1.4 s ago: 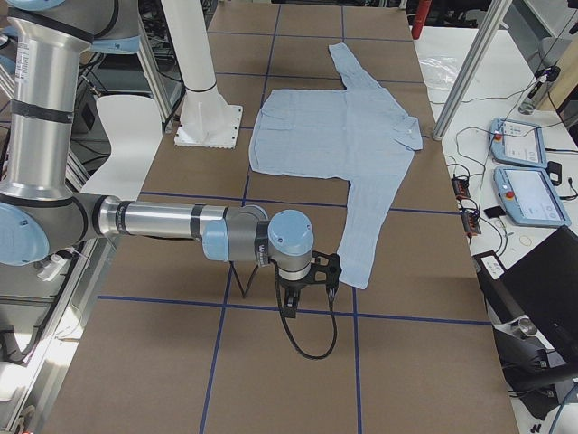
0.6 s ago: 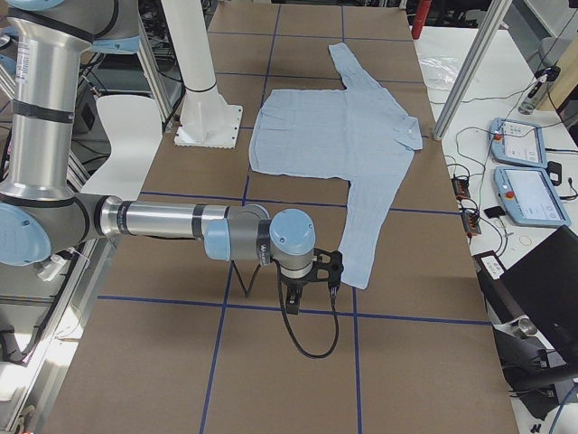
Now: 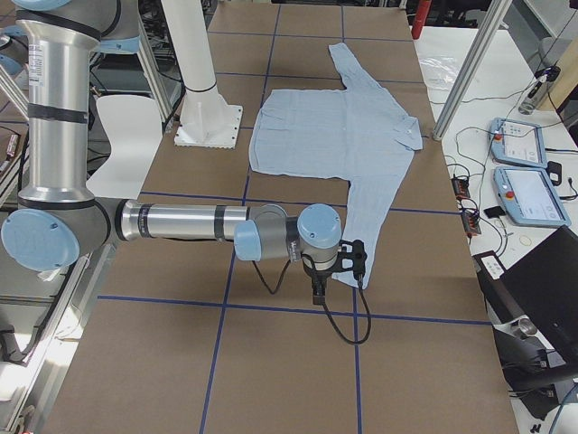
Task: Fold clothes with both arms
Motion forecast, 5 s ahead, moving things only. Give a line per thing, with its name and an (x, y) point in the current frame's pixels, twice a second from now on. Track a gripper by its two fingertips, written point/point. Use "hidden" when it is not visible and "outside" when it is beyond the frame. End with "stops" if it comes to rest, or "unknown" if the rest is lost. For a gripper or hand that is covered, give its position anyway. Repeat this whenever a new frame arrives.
robot's right gripper: (326, 265)/(327, 296) (350, 257)/(354, 284) (349, 261)/(355, 285) (341, 263)/(347, 287) (341, 268)/(345, 290) (342, 270)/(346, 288) (342, 271)/(345, 287) (343, 274)/(344, 283) (349, 270)/(349, 270) (361, 232)/(361, 232) (373, 152)/(373, 152)

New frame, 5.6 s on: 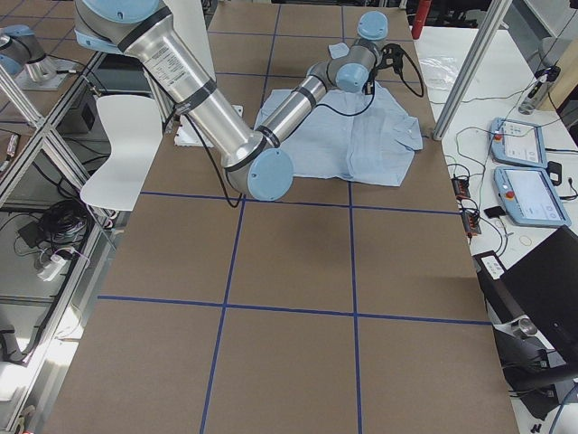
robot's left gripper: outside outside outside outside outside (344, 7)/(345, 14) (339, 25)/(342, 32) (339, 31)/(342, 38) (338, 39)/(341, 46) stops
robot's right gripper: (365, 90)/(365, 90) (361, 90)/(361, 90) (359, 97)/(359, 97) (356, 89)/(357, 91) (352, 78)/(357, 89) (352, 74)/(357, 88) (356, 87)/(361, 101) (351, 100)/(356, 114) stops

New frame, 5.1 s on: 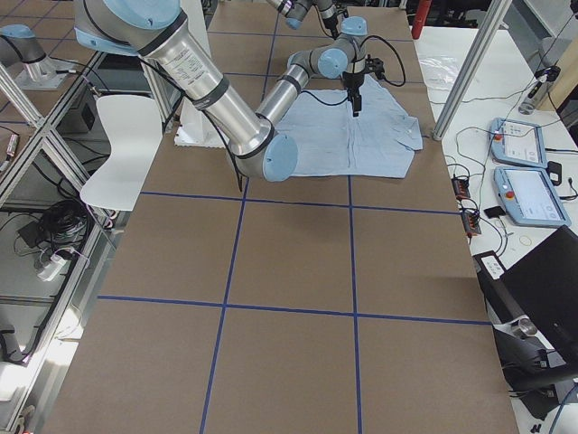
robot's left gripper: (338, 43)/(339, 48) (338, 43)/(339, 48) (338, 43)/(339, 47) (339, 45)/(339, 46) (342, 43)/(342, 43) (355, 35)/(355, 35) (371, 41)/(371, 41) (381, 43)/(381, 43) (375, 50)/(375, 50) (369, 74)/(369, 74) (370, 115)/(370, 115)
robot's right gripper: (350, 102)/(355, 116) (350, 102)/(355, 117) (350, 103)/(355, 118) (349, 103)/(355, 118) (347, 108)/(352, 123) (343, 132)/(349, 147) (340, 152)/(347, 169) (338, 167)/(345, 184) stops

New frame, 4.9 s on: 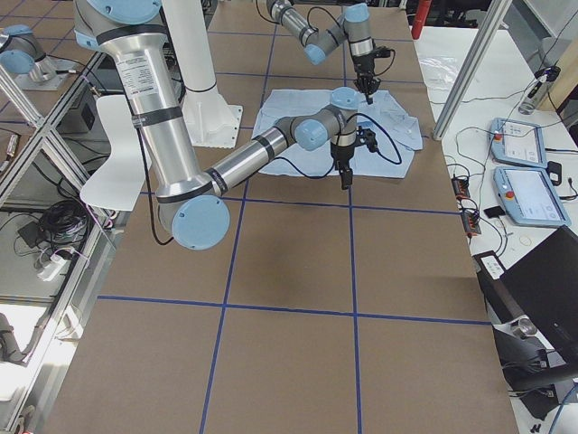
robot's left gripper: (370, 110)/(370, 110) (366, 132)/(367, 132) (358, 132)/(368, 133) (352, 117)/(362, 120) (339, 81)/(343, 87) (324, 59)/(325, 66) stops
robot's right gripper: (338, 171)/(345, 188) (338, 170)/(345, 188) (338, 168)/(345, 186) (330, 157)/(333, 176) (305, 149)/(304, 168) (280, 152)/(278, 169) (265, 159)/(263, 176) (257, 162)/(255, 178) stops

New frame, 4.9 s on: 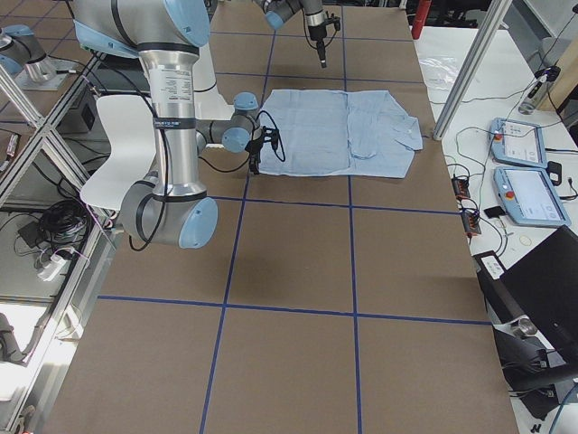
robot's left gripper: (323, 61)/(324, 68) (323, 61)/(324, 69) (323, 62)/(324, 70) (323, 62)/(324, 70) (306, 62)/(309, 68) (282, 81)/(286, 88) (277, 88)/(281, 96) stops
robot's right gripper: (258, 163)/(257, 174) (260, 165)/(259, 176) (260, 170)/(260, 175) (261, 169)/(261, 169) (265, 159)/(265, 159) (266, 154)/(266, 155) stops

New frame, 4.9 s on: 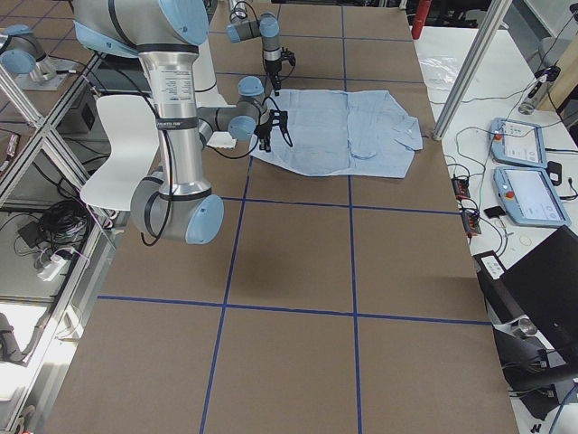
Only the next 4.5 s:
light blue shirt: (335, 132) (335, 131) (336, 131) (338, 130) (342, 130) (346, 130) (349, 130) (351, 131) (354, 131) (360, 131)
robot's left gripper: (276, 92)/(278, 96) (276, 94)/(277, 95) (276, 89)/(276, 89) (276, 80)/(276, 81) (285, 75)/(285, 75) (290, 73)/(290, 73) (288, 73)/(288, 73) (288, 71)/(288, 72) (295, 68)/(295, 68) (318, 69)/(318, 69)
robot's right gripper: (269, 151)/(269, 151) (269, 151)/(269, 151) (271, 149)/(271, 149) (278, 142)/(278, 142) (284, 143)/(284, 143) (289, 144)/(289, 144) (295, 144)/(295, 144) (297, 144)/(297, 144) (305, 142)/(305, 142) (326, 136)/(326, 136)

